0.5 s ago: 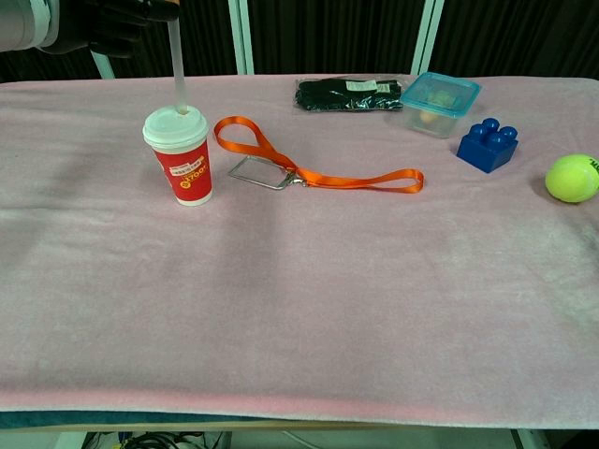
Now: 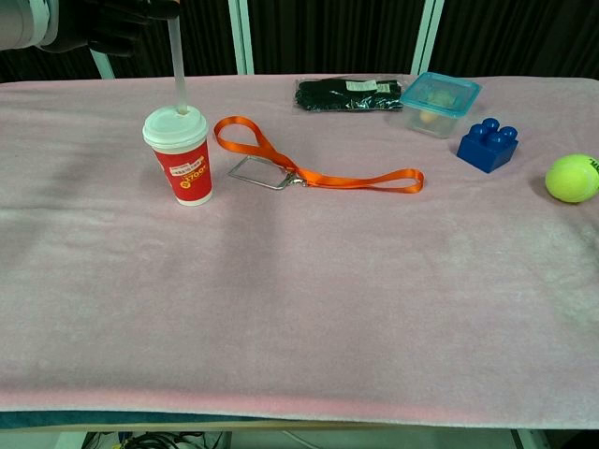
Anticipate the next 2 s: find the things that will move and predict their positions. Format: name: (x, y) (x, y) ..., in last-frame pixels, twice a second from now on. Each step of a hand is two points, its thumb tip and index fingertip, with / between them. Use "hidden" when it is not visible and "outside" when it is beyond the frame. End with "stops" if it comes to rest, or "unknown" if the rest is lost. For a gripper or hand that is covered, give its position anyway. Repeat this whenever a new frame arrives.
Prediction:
translucent plastic straw: (176, 44) (177, 48) (173, 43) (175, 49) (183, 120)
black robot hand: (175, 0)/(175, 10) (176, 3)/(176, 14) (172, 0)/(171, 10) (173, 3)/(173, 14) (180, 5)/(183, 21)

